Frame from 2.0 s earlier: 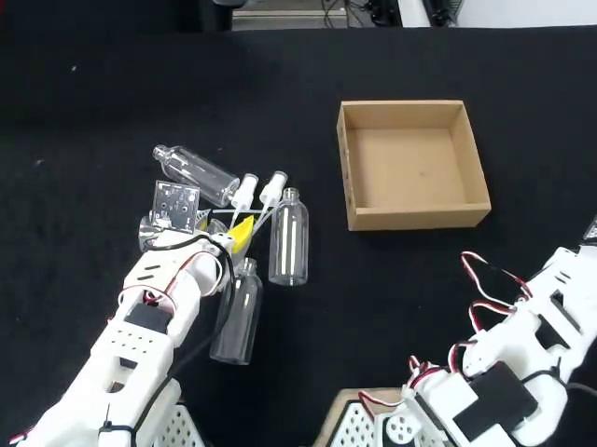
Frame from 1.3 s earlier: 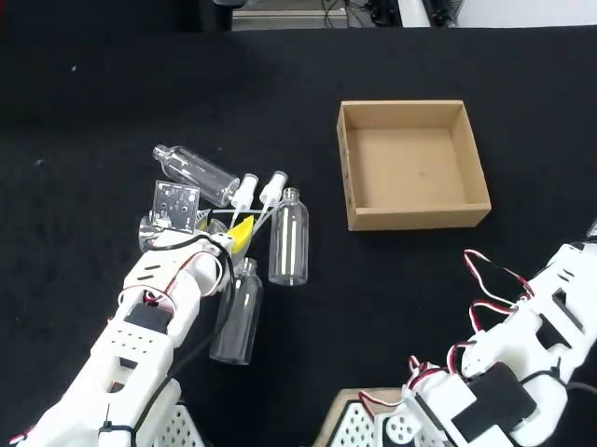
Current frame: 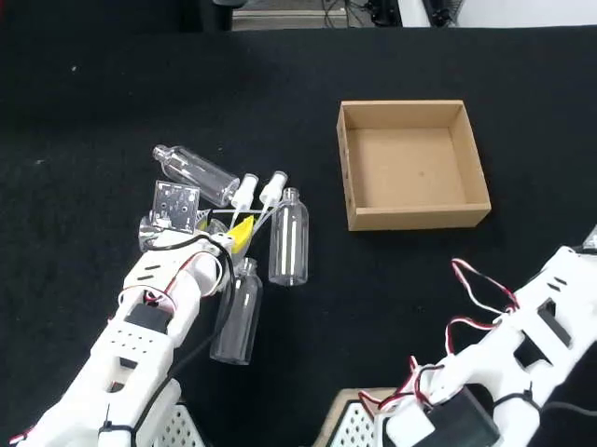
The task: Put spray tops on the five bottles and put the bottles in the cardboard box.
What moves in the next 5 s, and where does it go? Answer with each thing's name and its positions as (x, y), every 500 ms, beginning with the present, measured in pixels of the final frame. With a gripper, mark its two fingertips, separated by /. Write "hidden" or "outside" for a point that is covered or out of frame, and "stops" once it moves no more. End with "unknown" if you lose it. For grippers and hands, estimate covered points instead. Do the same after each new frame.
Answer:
clear bottle with spray top: hidden hidden (525, 133) (420, 108) (391, 109) (383, 111) stops
right gripper: outside outside (494, 133)/(537, 146) (396, 108)/(436, 117) (369, 112)/(407, 117) (364, 114)/(400, 117) (356, 114)/(393, 115) (352, 112)/(402, 112) (355, 123)/(407, 121) (358, 134)/(411, 130) (322, 174)/(374, 165)

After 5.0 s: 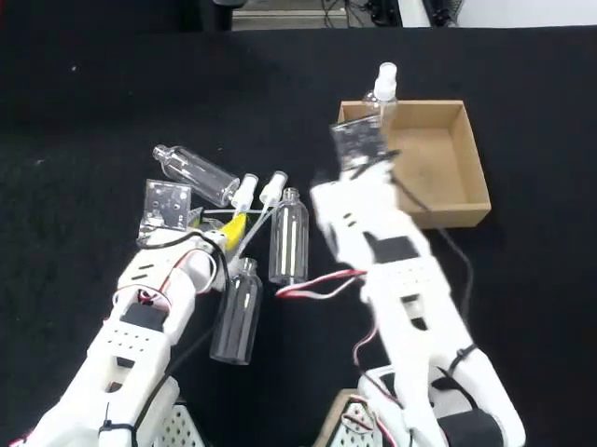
clear plastic bottle: (289, 238) (288, 239) (286, 242) (286, 243) (286, 243) (289, 237) (318, 232) (412, 262) (481, 302) (510, 317) (520, 318)
left gripper: (245, 214)/(201, 211) (230, 210)/(186, 208) stops
right gripper: (319, 177)/(371, 168) (275, 223)/(320, 211) (270, 244)/(312, 234) (268, 246)/(308, 238) (267, 248)/(306, 239) (269, 244)/(308, 232) (298, 239)/(337, 225) (392, 266)/(432, 257) (462, 303)/(500, 305) (491, 317)/(529, 323) (503, 318)/(540, 326)

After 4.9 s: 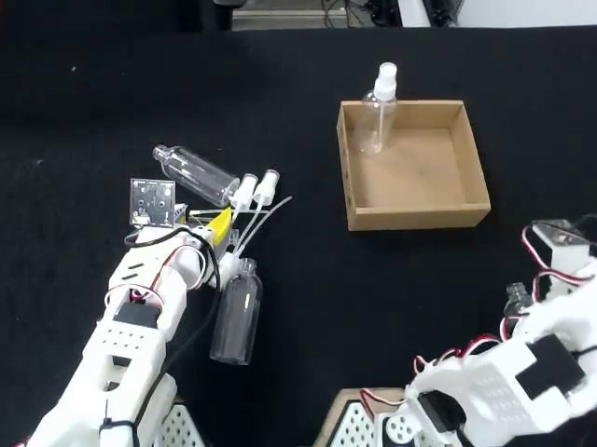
clear plastic bottle: (519, 319) (525, 315) (575, 246) (441, 216) (350, 201) (346, 203) (343, 208) stops
clear plastic bottle: (197, 175) (197, 175) (197, 175) (197, 175) (197, 175) (197, 175) (195, 174) (184, 169) (173, 163) stops
clear plastic bottle: (188, 236) (188, 236) (188, 236) (188, 236) (188, 236) (188, 236) (184, 237) (164, 242) (144, 248) (139, 249) (138, 247)
white spray top with tube: (235, 214) (235, 214) (235, 214) (235, 214) (235, 214) (236, 215) (237, 216) (230, 213) (223, 211) stops
white spray top with tube: (257, 210) (257, 210) (257, 210) (257, 210) (257, 210) (256, 211) (254, 209) (248, 195) (241, 181) stops
white spray top with tube: (243, 247) (243, 247) (243, 247) (243, 247) (243, 247) (242, 247) (235, 248) (217, 241) (199, 234) stops
left gripper: (230, 210)/(186, 208) (230, 210)/(186, 208) (230, 210)/(186, 208) (225, 207)/(182, 207) (210, 200)/(167, 203) (229, 214)/(187, 210) (249, 232)/(211, 222) (222, 219)/(185, 214) (196, 206)/(159, 206) (204, 254)/(170, 242) (206, 272)/(173, 257)
right gripper: (501, 319)/(538, 327) (507, 315)/(545, 323) (556, 240)/(593, 255) (418, 211)/(464, 216) (326, 201)/(375, 197) (321, 204)/(371, 198) (320, 210)/(368, 204) stops

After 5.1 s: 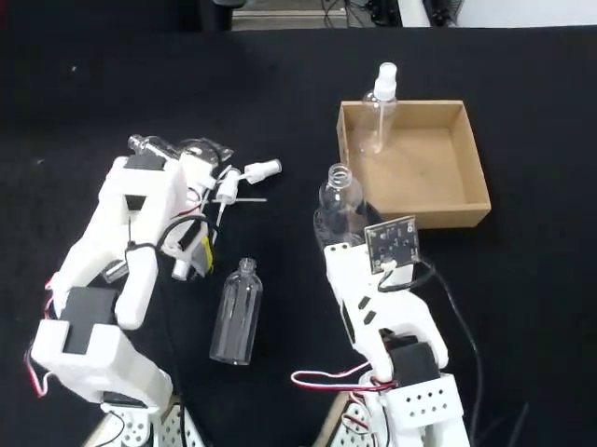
white spray top with tube: (195, 233) (195, 233) (195, 233) (184, 235) (130, 244) (76, 252) (50, 282) (36, 310) (40, 313) (43, 309) (38, 299)
left gripper: (206, 274)/(173, 259) (205, 268)/(173, 256) (190, 263)/(172, 258) (181, 266)/(163, 260) (119, 272)/(104, 264) (57, 279)/(44, 267) (36, 310)/(23, 298) (29, 338)/(14, 327) (35, 336)/(19, 324) (53, 328)/(20, 311) (55, 315)/(16, 294)

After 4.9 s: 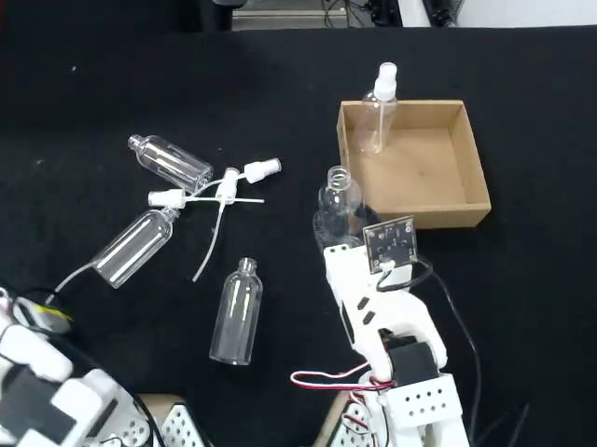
clear plastic bottle: (340, 210) (340, 210) (340, 210) (340, 210) (340, 210) (340, 210) (340, 210) (333, 213) (329, 217) (319, 226) (319, 226)
white spray top with tube: (45, 305) (11, 274) (6, 279) (10, 285) (14, 290) (19, 287) (30, 253) (116, 145) (256, 83) (313, 89) (317, 108)
left gripper: (67, 322)/(21, 300) (7, 287)/(0, 268) outside outside outside (2, 280)/(0, 267) (11, 182)/(0, 182) (125, 93)/(93, 95) (280, 39)/(235, 39) (342, 49)/(302, 45) (348, 69)/(312, 63)
right gripper: (318, 213)/(366, 207) (318, 213)/(366, 207) (318, 213)/(366, 207) (318, 213)/(366, 207) (318, 213)/(366, 207) (318, 213)/(366, 207) (318, 213)/(366, 207) (310, 218)/(358, 210) (305, 223)/(353, 215) (296, 234)/(344, 224) (296, 234)/(344, 224)

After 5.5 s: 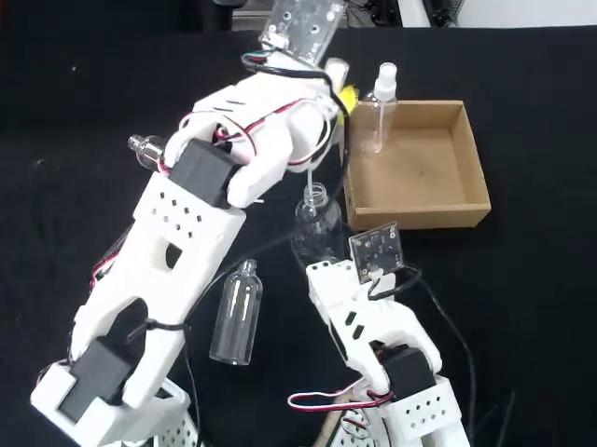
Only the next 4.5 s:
clear plastic bottle: (319, 226) (319, 226) (319, 226) (348, 217) (438, 207) (521, 190) (579, 191) (588, 210) (579, 216) (573, 220)
white spray top with tube: (320, 126) (313, 184) (316, 197) (351, 186) (452, 169) (537, 149) (588, 137) hidden (595, 201) (593, 201)
left gripper: (353, 89)/(323, 82) (349, 168)/(300, 149) (333, 138)/(283, 130) (227, 152)/(179, 149) (216, 202)/(172, 197) (215, 205)/(173, 195) stops
right gripper: (296, 234)/(344, 224) (296, 234)/(344, 224) (296, 234)/(344, 224) (325, 223)/(372, 217) (409, 202)/(462, 210) (495, 182)/(542, 198) (555, 181)/(593, 203) (566, 199)/(595, 224) (558, 205)/(593, 232) (551, 210)/(587, 237)

